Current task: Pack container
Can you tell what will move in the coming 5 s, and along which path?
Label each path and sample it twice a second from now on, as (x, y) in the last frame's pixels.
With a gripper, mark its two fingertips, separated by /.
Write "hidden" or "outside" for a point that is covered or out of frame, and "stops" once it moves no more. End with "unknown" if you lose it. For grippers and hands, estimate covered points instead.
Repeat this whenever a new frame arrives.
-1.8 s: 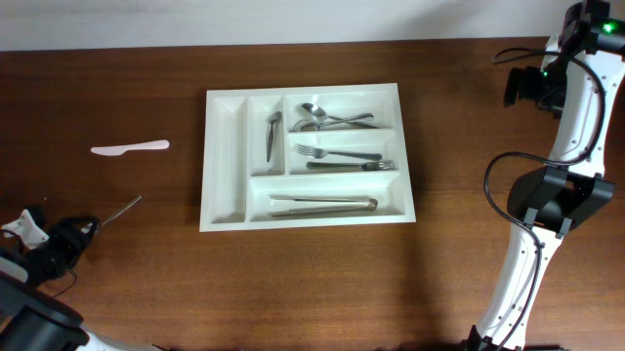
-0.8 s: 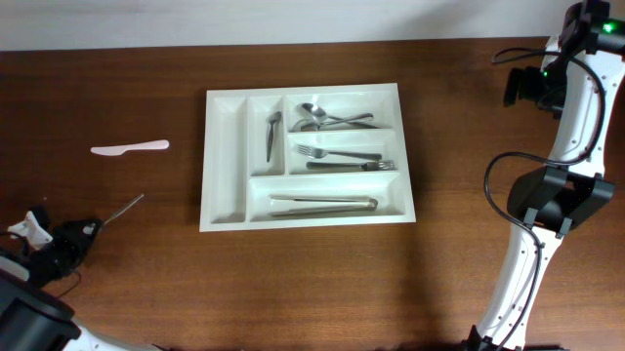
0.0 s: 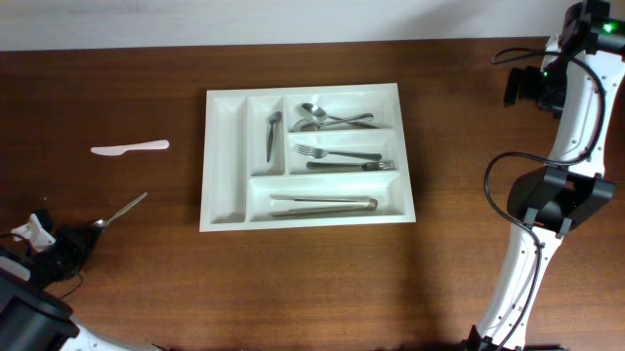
small metal spoon: (120, 211) (121, 209) (115, 191) (131, 158) (177, 133) (220, 121) (248, 125) (270, 139) hidden hidden hidden
robot's left gripper: (93, 232)/(94, 231) (94, 231)/(94, 231) (84, 205)/(84, 205) (112, 177)/(112, 177) (167, 128)/(167, 128) (200, 128)/(200, 128) (228, 144)/(228, 144) (256, 159)/(256, 159) (253, 163)/(253, 163) (256, 161)/(256, 161) (264, 139)/(262, 116)

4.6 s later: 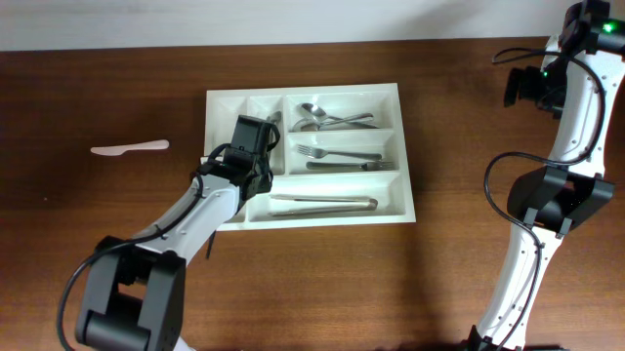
robot's left gripper: (257, 161)/(256, 158) (267, 128)/(266, 101) (231, 130)/(251, 102) (138, 123)/(186, 110) (91, 97)/(149, 87) (130, 117)/(170, 89) (131, 150)/(135, 105) (116, 179)/(109, 141) (109, 167)/(106, 128) (134, 170)/(133, 134) (135, 166)/(133, 128)

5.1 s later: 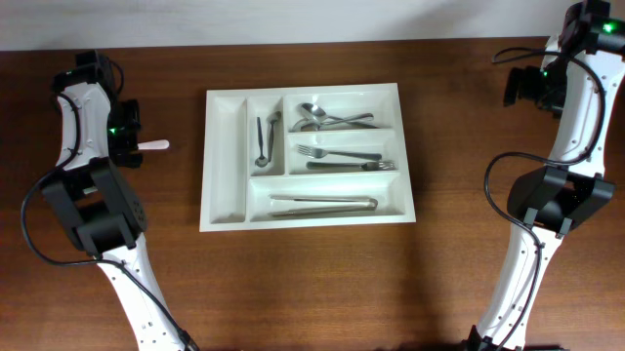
pale pink plastic knife: (130, 147) (129, 153) (128, 160) (127, 166) stops
robot's left gripper: (135, 165)/(133, 128) (139, 170)/(137, 135) (144, 180)/(142, 146) (133, 195)/(134, 162) (120, 184)/(129, 148) (122, 185)/(133, 150) (122, 184)/(136, 149) (121, 182)/(136, 148) (120, 180)/(136, 146) stops

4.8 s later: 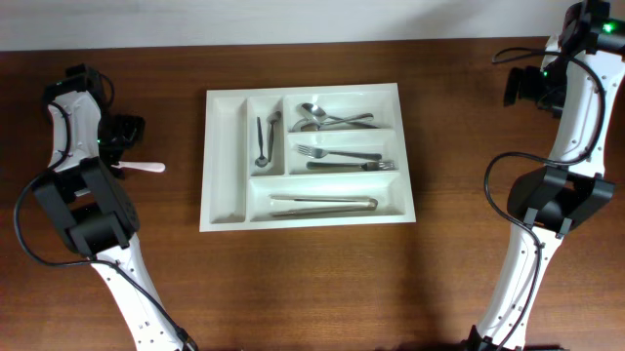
pale pink plastic knife: (127, 166) (127, 166) (128, 163) (128, 163) (140, 120) (172, 119) (204, 118) (230, 119) (233, 131) (236, 143) (238, 153)
robot's left gripper: (121, 177)/(138, 142) (128, 173)/(138, 152) (134, 167)/(136, 164) (134, 166)/(135, 164) (148, 131)/(151, 129) (202, 110)/(206, 109) (227, 119)/(231, 119) (233, 134)/(237, 134) (230, 153)/(235, 152) (213, 153)/(251, 152) (195, 88)/(244, 91)

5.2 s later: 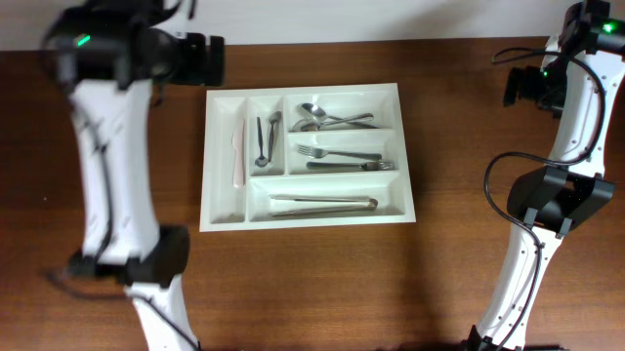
robot's left gripper: (171, 63)/(229, 67) (136, 175)/(205, 176) (142, 232)/(206, 224) (150, 241)/(209, 229) (194, 197)/(243, 201) (178, 215)/(229, 220) (166, 217)/(221, 222) (165, 222)/(218, 224) stops

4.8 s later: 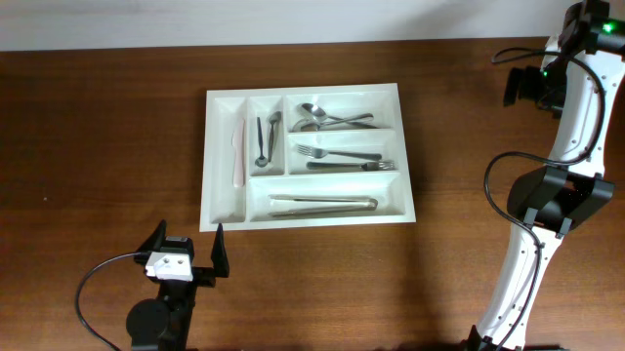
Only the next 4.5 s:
robot's right gripper: (507, 103)/(553, 115) (533, 64)/(584, 77) (547, 42)/(609, 58) (504, 124)/(576, 126) (483, 180)/(549, 174) (478, 203)/(542, 195) (457, 200)/(514, 195) (435, 213)/(485, 211) stops

